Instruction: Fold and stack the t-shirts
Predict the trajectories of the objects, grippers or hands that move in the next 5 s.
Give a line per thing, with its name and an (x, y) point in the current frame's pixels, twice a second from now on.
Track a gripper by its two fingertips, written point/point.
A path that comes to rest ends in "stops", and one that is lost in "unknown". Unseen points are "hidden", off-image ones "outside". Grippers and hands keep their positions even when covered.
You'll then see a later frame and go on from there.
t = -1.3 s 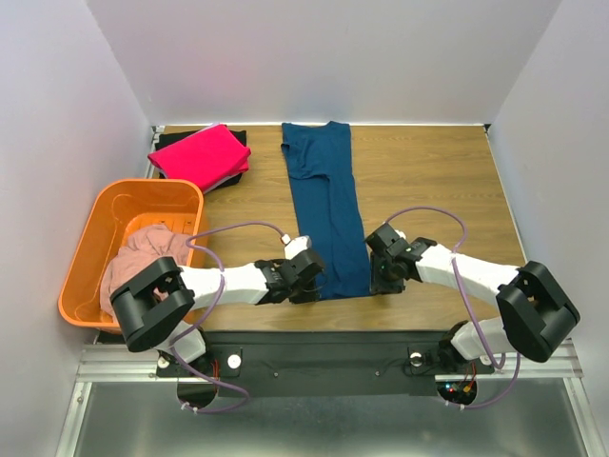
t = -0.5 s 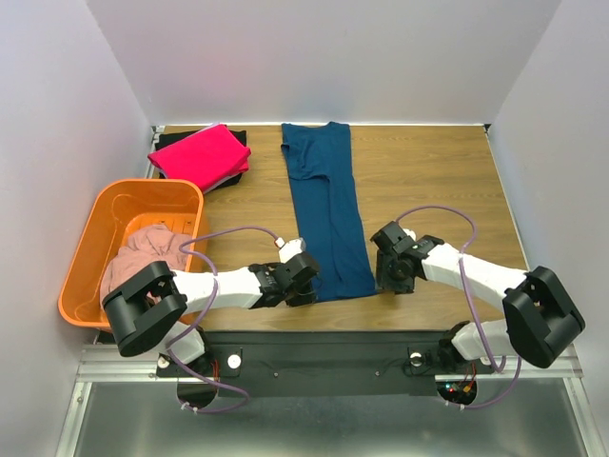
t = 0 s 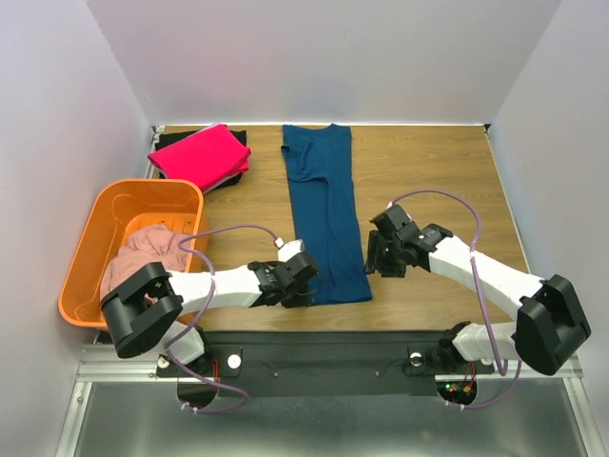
dark blue t-shirt: (325, 212) (325, 212) (324, 212) (324, 212) (324, 212) (324, 215) (322, 208) (320, 195) (320, 188) stops
robot's left gripper: (307, 302)/(309, 301) (298, 298)/(312, 295) (296, 304)/(310, 301) (298, 306)/(310, 304) (305, 305)/(310, 304) (307, 306)/(307, 306) (307, 292)/(307, 292) (294, 239)/(294, 239) (291, 197)/(291, 197) (279, 195)/(299, 188) (289, 194)/(317, 187)
robot's right gripper: (366, 271)/(383, 274) (361, 284)/(377, 287) (360, 295)/(375, 298) (357, 296)/(367, 299) (358, 297)/(365, 299) (363, 300)/(363, 300) (356, 279)/(356, 279) (349, 242)/(349, 242) (349, 202)/(349, 202) (345, 190)/(355, 192) (342, 177)/(361, 182)

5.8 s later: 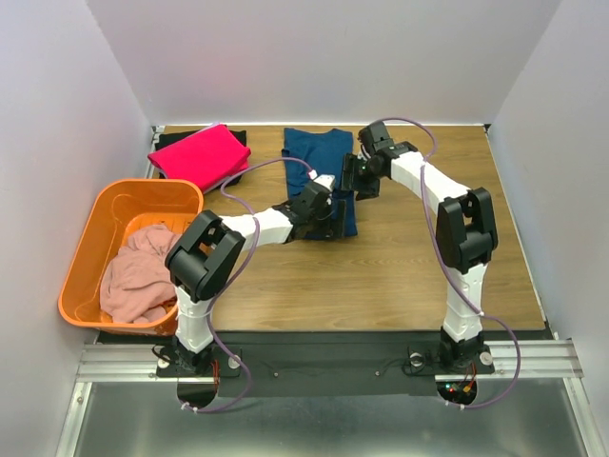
dark blue t-shirt: (320, 183) (320, 193) (316, 200) (317, 206) (317, 214) (317, 214) (317, 214) (317, 214) (317, 214) (316, 215) (313, 221)
robot's left gripper: (318, 228)/(345, 232) (320, 241)/(347, 247) (324, 253)/(352, 261) (320, 261)/(349, 269) (305, 238)/(337, 238) (273, 274)/(302, 265) (275, 279)/(303, 269) (278, 280)/(304, 270) (288, 271)/(303, 266) (295, 272)/(296, 272) (291, 280)/(292, 279)
robot's right gripper: (336, 195)/(354, 199) (329, 206)/(346, 209) (328, 196)/(346, 199) (327, 175)/(345, 180) (349, 215)/(369, 219) (353, 260)/(372, 265) (347, 263)/(363, 267) (353, 267)/(356, 268) stops

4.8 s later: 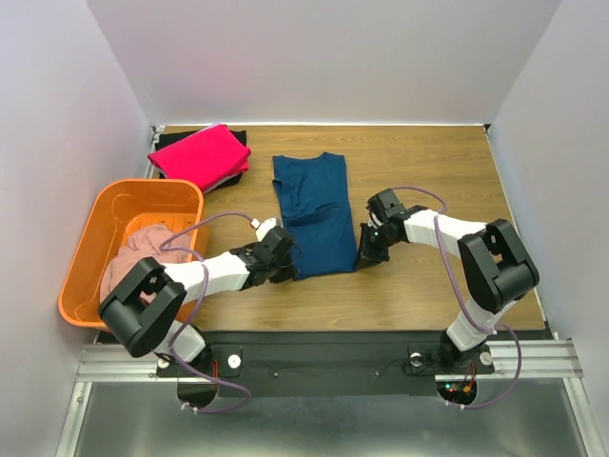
dark blue t-shirt: (315, 216) (310, 228) (323, 246) (330, 252) (334, 247) (332, 241) stops
robot's left gripper: (295, 273)/(296, 273) (294, 284)/(295, 283) (302, 299)/(303, 299) (313, 287)/(314, 287) (300, 246)/(301, 245) (294, 233)/(294, 232) (269, 210)/(293, 195) (266, 239)/(291, 226) (277, 261)/(299, 247) (286, 263)/(306, 249) (299, 263)/(320, 250)
robot's right gripper: (354, 268)/(355, 268) (358, 264)/(358, 264) (371, 275)/(371, 275) (373, 252)/(374, 253) (356, 216)/(357, 216) (343, 198)/(344, 198) (336, 172)/(356, 177) (345, 197)/(366, 201) (350, 220)/(370, 224) (351, 235)/(371, 238) (351, 241)/(370, 245)

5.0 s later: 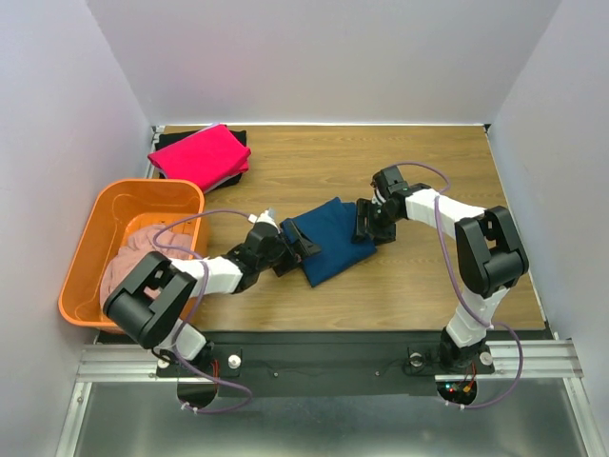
dark blue t-shirt: (329, 241) (335, 239) (340, 235) (320, 194) (296, 153) (255, 125) (232, 131) (216, 138) (208, 148) (203, 154) (201, 154)
robot's left gripper: (300, 263)/(321, 249) (321, 251)/(341, 239) (335, 244)/(336, 244) (317, 206)/(319, 206) (295, 151)/(297, 151) (263, 117)/(265, 116) (218, 124)/(220, 123) (204, 127)/(206, 125) (194, 138)/(200, 135) (148, 147)/(174, 126) (165, 161)/(196, 142)
robot's right gripper: (351, 241)/(370, 245) (349, 249)/(368, 253) (350, 251)/(368, 255) (351, 252)/(372, 257) (352, 250)/(375, 255) (353, 253)/(376, 257) (352, 253)/(375, 257) (351, 253)/(374, 258) (351, 254)/(374, 258) (352, 253)/(375, 257) (360, 233)/(386, 237)

